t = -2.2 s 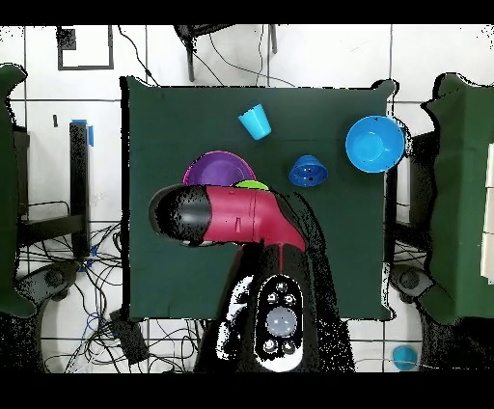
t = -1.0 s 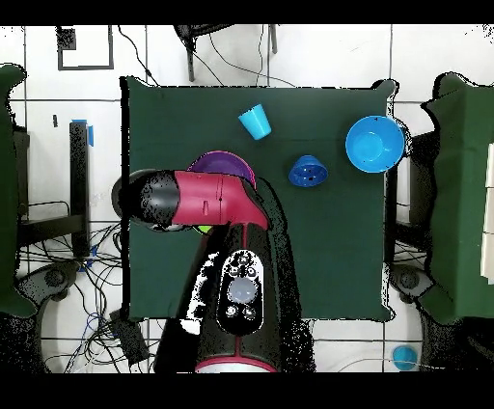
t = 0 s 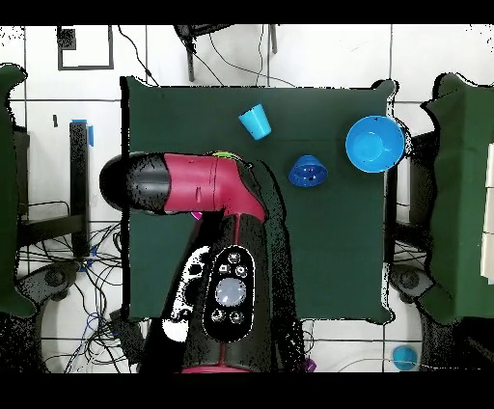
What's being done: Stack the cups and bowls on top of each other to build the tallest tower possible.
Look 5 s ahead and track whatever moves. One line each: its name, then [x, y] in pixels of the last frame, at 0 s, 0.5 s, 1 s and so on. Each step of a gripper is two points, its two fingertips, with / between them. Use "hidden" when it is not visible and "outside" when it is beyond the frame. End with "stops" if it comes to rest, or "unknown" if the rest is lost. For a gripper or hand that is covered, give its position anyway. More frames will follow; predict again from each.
green bowl: [219, 184] [224, 175] [225, 166] [219, 162] [222, 163] [225, 165] [229, 163] [232, 161] [237, 158] stops
gripper: [191, 176]/[191, 176] [195, 168]/[195, 168] [196, 160]/[196, 160] [189, 154]/[189, 154] [194, 155]/[194, 155] [199, 157]/[199, 157] [198, 159]/[198, 159] [200, 151]/[200, 151] [206, 148]/[206, 148] stops

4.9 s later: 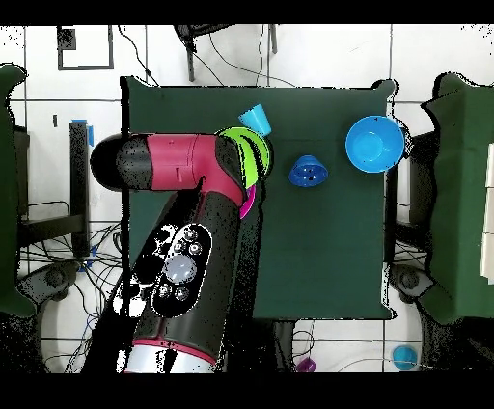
green bowl: [239, 158] [239, 159] [236, 161] [241, 161] [248, 169] [249, 180] [246, 179] [232, 176] [228, 178] [228, 181] [225, 186]
gripper: [207, 148]/[207, 148] [208, 149]/[208, 149] [205, 152]/[205, 152] [209, 151]/[209, 151] [219, 160]/[219, 160] [221, 169]/[221, 169] [217, 169]/[217, 169] [201, 166]/[201, 166] [197, 168]/[197, 168] [199, 172]/[199, 172] [199, 173]/[199, 173]

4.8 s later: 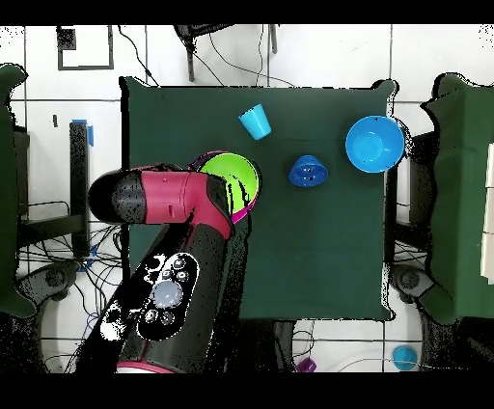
green bowl: [228, 183] [221, 190] stops
gripper: [199, 173]/[199, 173] [192, 171]/[206, 176] [191, 171]/[207, 176] [191, 170]/[207, 176] [191, 163]/[208, 169] [222, 150]/[239, 158] [264, 153]/[280, 163] [269, 159]/[285, 168] [249, 160]/[265, 167] [262, 158]/[278, 165] [279, 163]/[294, 170]

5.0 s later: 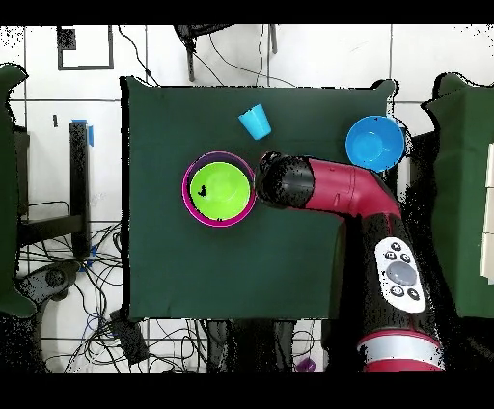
gripper: [279, 162]/[294, 170] [272, 161]/[287, 167] [274, 145]/[289, 151] [269, 139]/[284, 141] [267, 133]/[282, 135] [271, 123]/[288, 124] [285, 103]/[303, 105] [299, 101]/[316, 101] [302, 109]/[317, 107] [304, 115]/[319, 114] [313, 111]/[330, 110]

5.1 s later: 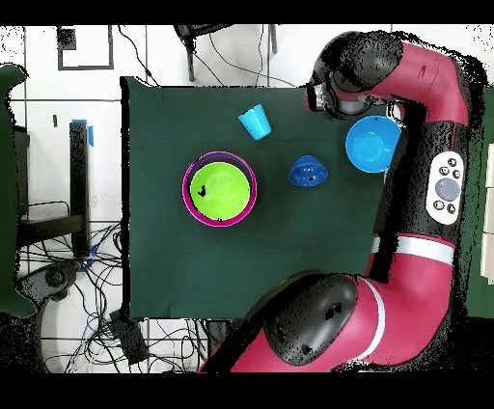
gripper: [316, 109]/[332, 108] [326, 102]/[342, 100] [326, 105]/[342, 104] [320, 112]/[336, 111] [320, 113]/[335, 111] [322, 110]/[337, 108] [327, 105]/[343, 103] [332, 108]/[348, 106] [345, 108]/[361, 106] [348, 112]/[364, 109] [338, 121]/[353, 118]

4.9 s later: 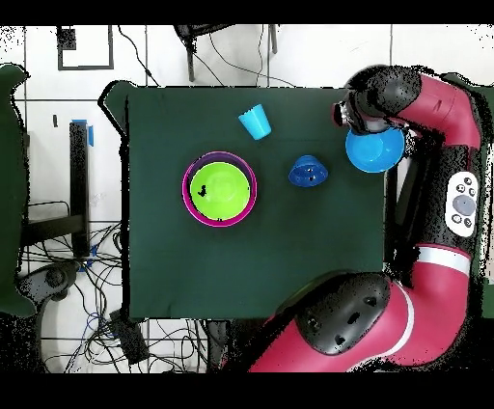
gripper: [338, 121]/[353, 118] [338, 120]/[354, 117] [335, 123]/[351, 120] [330, 128]/[345, 125] [327, 129]/[342, 126] [328, 127]/[343, 123] [328, 127]/[343, 123] [333, 128]/[348, 125] [337, 128]/[352, 125] [337, 124]/[352, 121] [336, 124]/[351, 121]

